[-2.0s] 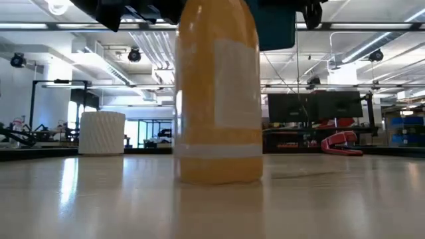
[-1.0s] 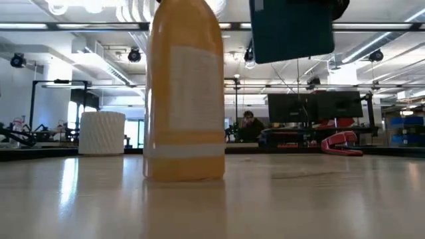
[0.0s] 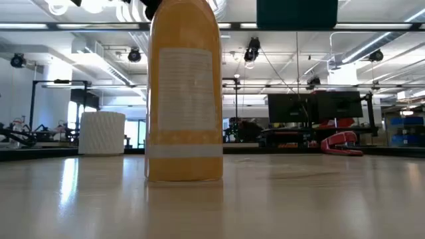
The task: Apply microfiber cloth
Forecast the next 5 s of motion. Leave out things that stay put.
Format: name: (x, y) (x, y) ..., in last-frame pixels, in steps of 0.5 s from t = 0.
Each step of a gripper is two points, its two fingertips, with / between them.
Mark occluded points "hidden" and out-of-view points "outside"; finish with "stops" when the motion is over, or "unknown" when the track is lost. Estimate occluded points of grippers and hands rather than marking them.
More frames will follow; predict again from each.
orange spray bottle: (184, 72) (184, 72) (184, 72) (184, 72) (184, 72) (184, 72) (184, 72) (190, 72) (205, 76) (185, 79) (177, 83)
teal tablet: (297, 5) (282, 17) (282, 45) (282, 73) (283, 53) (284, 28) (283, 22) (277, 8) (262, 3) (272, 3) (288, 4)
left gripper: outside outside outside (209, 0)/(219, 3) (211, 0)/(223, 5) (212, 1)/(227, 7) (212, 2)/(227, 9) (212, 1)/(226, 6) (207, 0)/(219, 4) (200, 1)/(212, 11) (196, 1)/(209, 17)
right gripper: outside (282, 21)/(279, 13) (284, 47)/(279, 40) (286, 72)/(279, 66) (286, 54)/(278, 49) (283, 30)/(276, 25) (281, 18)/(274, 13) (282, 0)/(274, 0) outside outside outside

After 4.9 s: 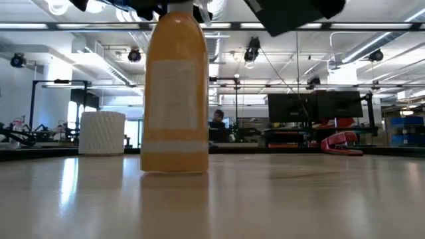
orange spray bottle: (177, 82) (180, 86) (183, 89) (191, 93) (202, 96) (211, 100) stops
teal tablet: (286, 3) (299, 7) (312, 12) (319, 14) (323, 15) (325, 17) (322, 21) (311, 26) (299, 29) (291, 26) (265, 15)
left gripper: (196, 1)/(209, 17) outside outside outside outside (173, 112)/(179, 101) (92, 89)/(103, 58) outside outside outside (83, 3)/(86, 0)

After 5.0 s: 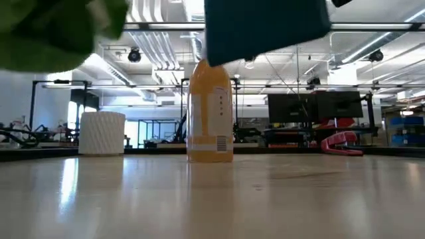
teal tablet: (265, 15) (249, 11) (232, 8) (228, 17) (229, 30) (234, 23) (251, 19) (256, 11) (249, 8) (238, 7) hidden
green microfiber cloth: (50, 20) (111, 14) (172, 9) hidden hidden hidden (179, 17) (174, 28) (157, 19) (155, 10) (206, 17)
left gripper: (83, 3)/(86, 0) outside outside outside outside outside outside (199, 6)/(202, 1) (203, 8)/(206, 1) outside outside
right gripper: outside outside outside outside (227, 3)/(231, 0) (232, 3)/(235, 0) (246, 3)/(249, 0) outside outside outside outside

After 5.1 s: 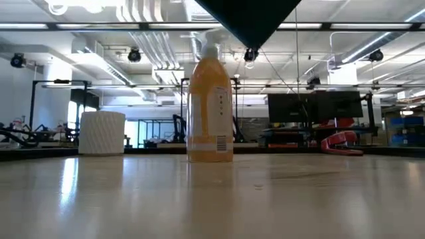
teal tablet: (247, 4) (262, 8) (239, 45) (228, 97) (224, 127) (220, 135) (218, 157) (218, 169) stops
green microfiber cloth: hidden hidden (61, 53) (61, 61) (61, 70) (61, 73) (61, 73) (61, 73) (68, 69) (87, 50) (93, 23)
left gripper: outside outside (90, 19)/(92, 13) (84, 24)/(87, 19) (80, 33)/(83, 28) (80, 37)/(82, 32) (80, 37)/(82, 32) (80, 39)/(83, 33) (90, 29)/(93, 24) (103, 13)/(106, 8) outside
right gripper: outside outside (239, 75)/(240, 65) (237, 111)/(239, 101) (233, 139)/(235, 128) (228, 145)/(227, 130) (226, 153)/(222, 132) (208, 110)/(202, 94) (195, 54)/(185, 45) (203, 40)/(187, 29) outside

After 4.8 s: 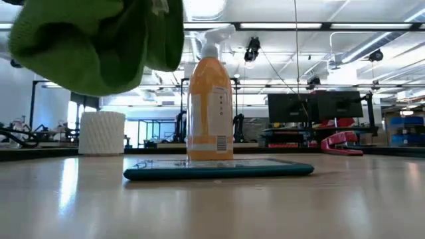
teal tablet: (218, 169) (218, 169) (218, 169) (218, 169) (219, 169) (219, 169) (219, 169) (222, 169) (230, 170) (235, 170) (237, 171)
green microfiber cloth: (100, 30) (83, 12) (113, 8) (260, 43) (232, 79) (203, 115) (178, 136) (191, 133) (249, 126) (287, 123) (294, 124)
left gripper: outside outside outside (129, 90)/(133, 85) (139, 118)/(143, 113) (149, 147)/(152, 141) (156, 165)/(158, 158) stops
right gripper: outside (223, 5)/(219, 0) outside (271, 37)/(264, 28) (242, 79)/(236, 72) (214, 121)/(207, 116) (191, 146)/(184, 142) (205, 140)/(198, 136) (262, 130)/(255, 126) (301, 126)/(294, 122) (314, 132)/(306, 127)

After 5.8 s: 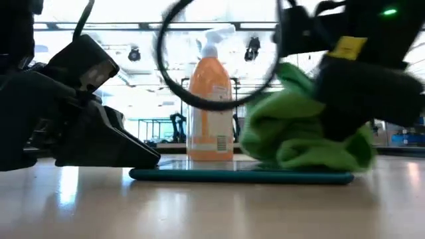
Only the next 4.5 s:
green microfiber cloth: (305, 126) (284, 128) (263, 131) (242, 133) (345, 129) (345, 93) (315, 129) (209, 134) (189, 114) (332, 103)
right gripper: (333, 141)/(325, 135) (314, 144)/(306, 138) (295, 146)/(287, 141) (276, 149)/(268, 144) (385, 151)/(376, 145) (377, 93)/(369, 85) (355, 147)/(339, 139) (240, 150)/(227, 143) (220, 116)/(211, 110) (355, 108)/(348, 101)

